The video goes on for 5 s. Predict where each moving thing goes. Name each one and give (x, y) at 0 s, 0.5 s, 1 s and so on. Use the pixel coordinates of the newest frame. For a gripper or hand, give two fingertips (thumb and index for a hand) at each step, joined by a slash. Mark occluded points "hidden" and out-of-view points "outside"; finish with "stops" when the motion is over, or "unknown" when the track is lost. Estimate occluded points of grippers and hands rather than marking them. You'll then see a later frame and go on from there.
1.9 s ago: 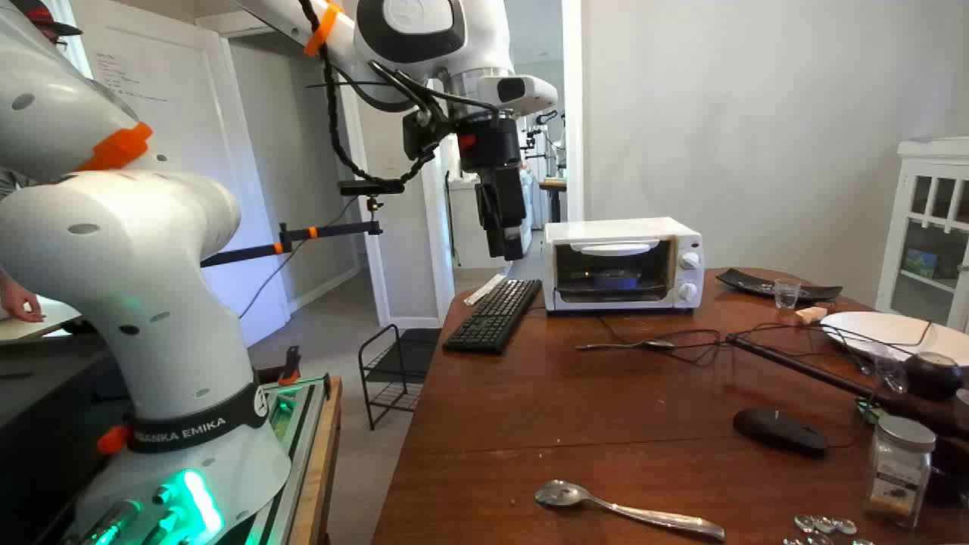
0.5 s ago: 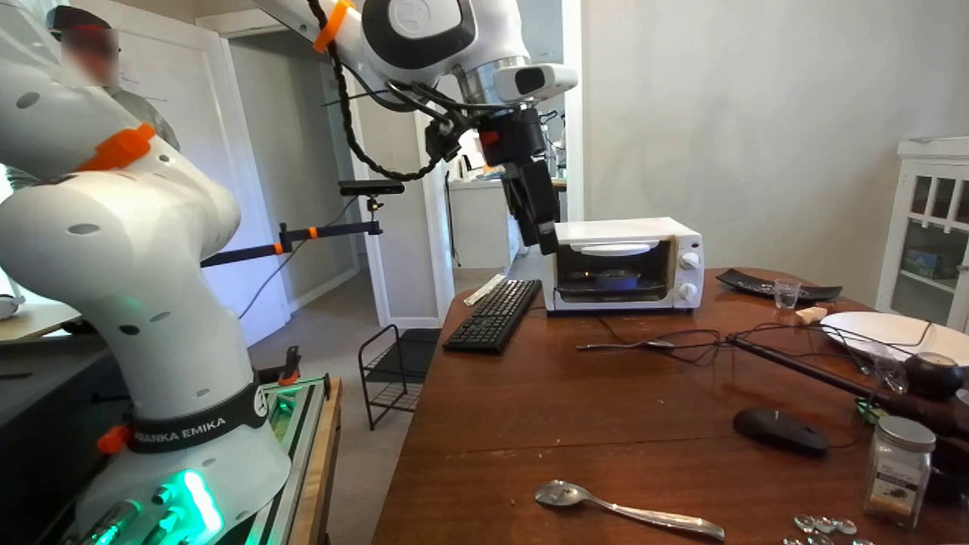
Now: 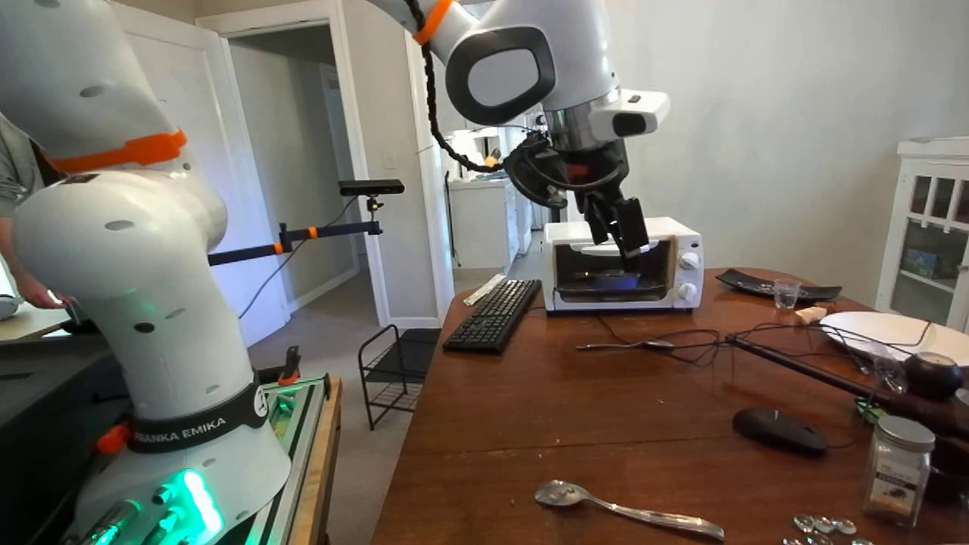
gripper: (632, 269)/(602, 244) (639, 271)/(608, 246) (641, 280)/(610, 252) (628, 305)/(602, 272) (621, 306)/(596, 273) (613, 326)/(593, 290) (610, 336)/(594, 300) (596, 332)/(588, 301) (600, 347)/(595, 318) (611, 350)/(603, 323) (608, 346)/(599, 318)

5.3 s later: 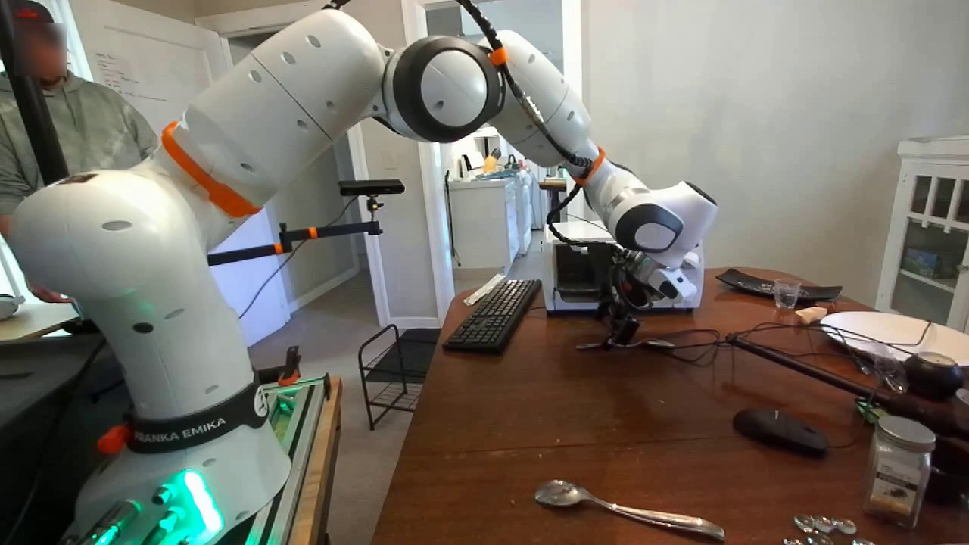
gripper: (605, 350)/(596, 322) (602, 353)/(591, 329) (605, 348)/(592, 326) (605, 354)/(593, 333) (596, 349)/(587, 333) (582, 343)/(572, 326) (588, 350)/(579, 334) (588, 352)/(584, 345) (598, 355)/(591, 343) (604, 357)/(596, 343) (602, 349)/(600, 345)

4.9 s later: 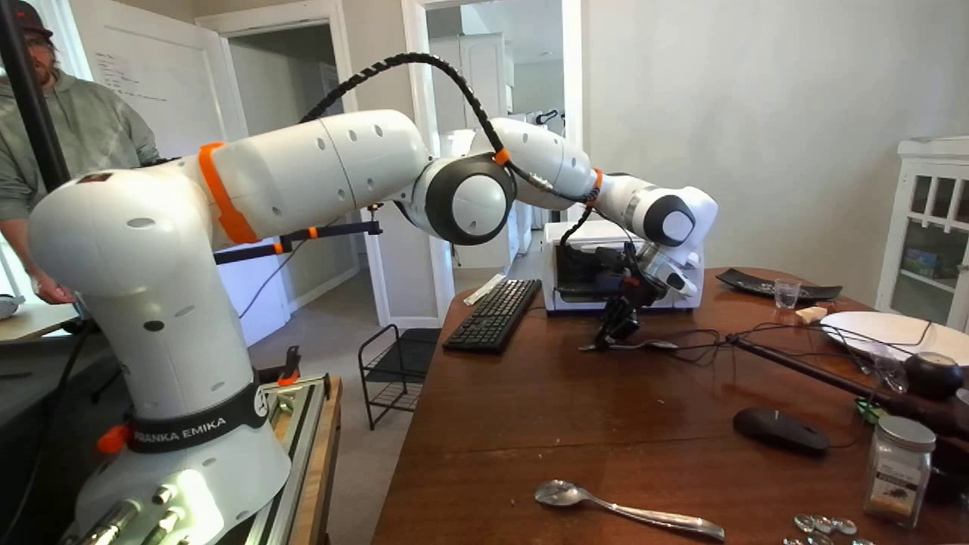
metal spoon: (633, 347) (637, 336) (649, 325) (663, 313) (663, 305) (660, 299) (658, 297) (629, 288) (600, 279) (574, 270) (550, 264)
gripper: (602, 351)/(599, 346) (608, 346)/(607, 344) (609, 335)/(609, 334) (633, 328)/(633, 327) (626, 314)/(626, 312) (628, 309)/(628, 307) (629, 310)/(629, 309) (612, 307)/(613, 306) (586, 292)/(587, 290) (526, 269)/(527, 268) (521, 267)/(521, 266)

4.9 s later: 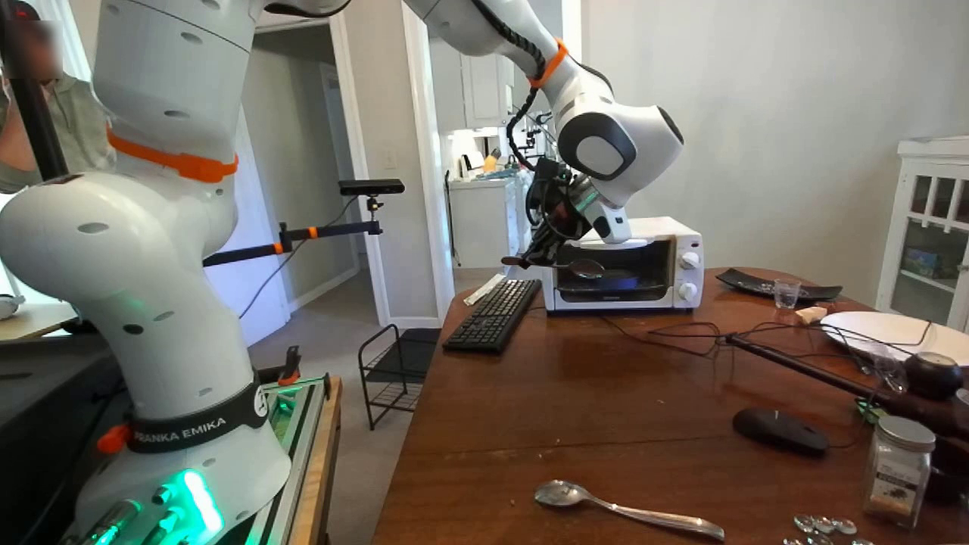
metal spoon: (557, 265) (530, 262) (515, 260) (515, 259) (521, 257) (529, 255) (536, 253) (544, 251) (550, 253) (550, 255) (537, 282)
gripper: (522, 267)/(522, 266) (501, 265)/(501, 264) (479, 264)/(479, 262) (490, 261)/(490, 260) (495, 265)/(495, 264) (508, 261)/(507, 260) (521, 259)/(520, 258) (521, 261)/(520, 260) (529, 260)/(528, 259) (527, 260)/(526, 259) (523, 276)/(522, 274)

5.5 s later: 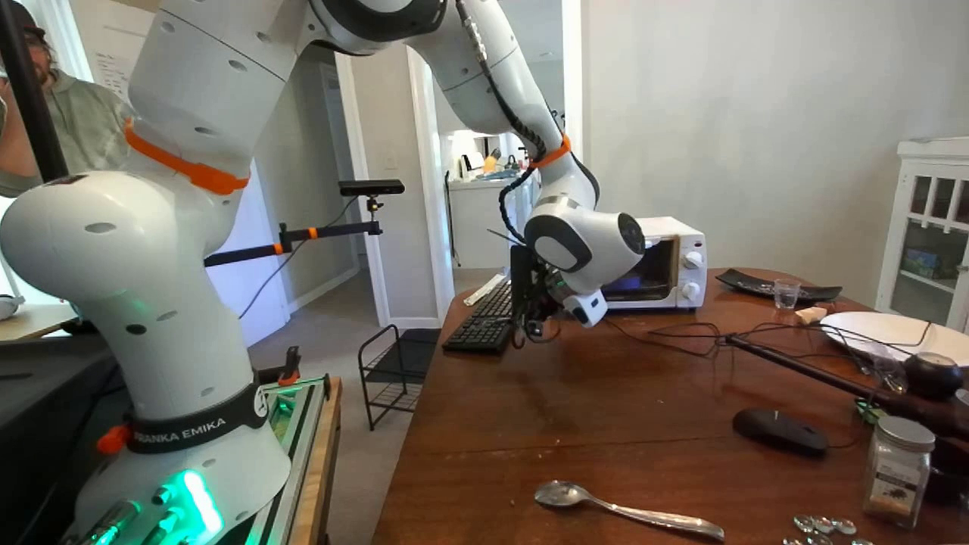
metal spoon: (522, 310) (515, 295) (507, 281) (510, 268) (537, 243) (563, 222) (568, 221) (575, 223) (581, 238) (579, 242) (570, 237)
human hand: outside outside outside outside outside outside outside (27, 300)/(19, 313) (27, 293)/(27, 303) (33, 289)/(38, 297) outside
gripper: (511, 323)/(511, 321) (490, 319)/(490, 317) (474, 286)/(473, 285) (470, 278)/(470, 277) (505, 255)/(504, 254) (524, 237)/(524, 236) (534, 233)/(533, 231) (550, 230)/(549, 228) (555, 247)/(554, 245) (555, 248)/(554, 247) (541, 234)/(540, 233)

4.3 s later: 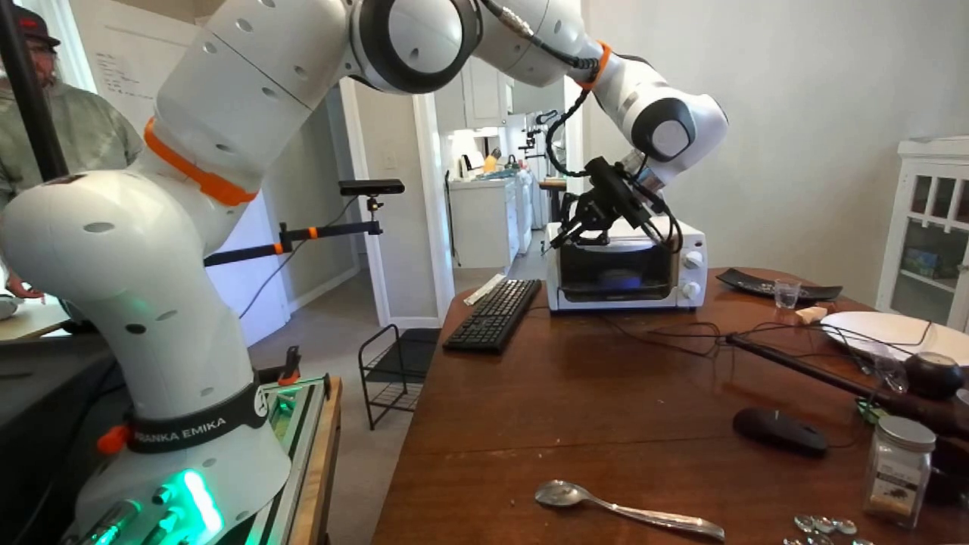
metal spoon: (581, 244) (577, 239) (561, 234) (537, 236) (525, 234) (519, 222) (513, 211) (515, 217) (523, 226) stops
gripper: (555, 249)/(554, 247) (552, 246)/(551, 244) (533, 228)/(532, 226) (513, 236)/(512, 234) (503, 231)/(502, 229) (503, 216)/(503, 214) (496, 206)/(496, 204) (499, 211)/(499, 209) (508, 222)/(508, 221) stops

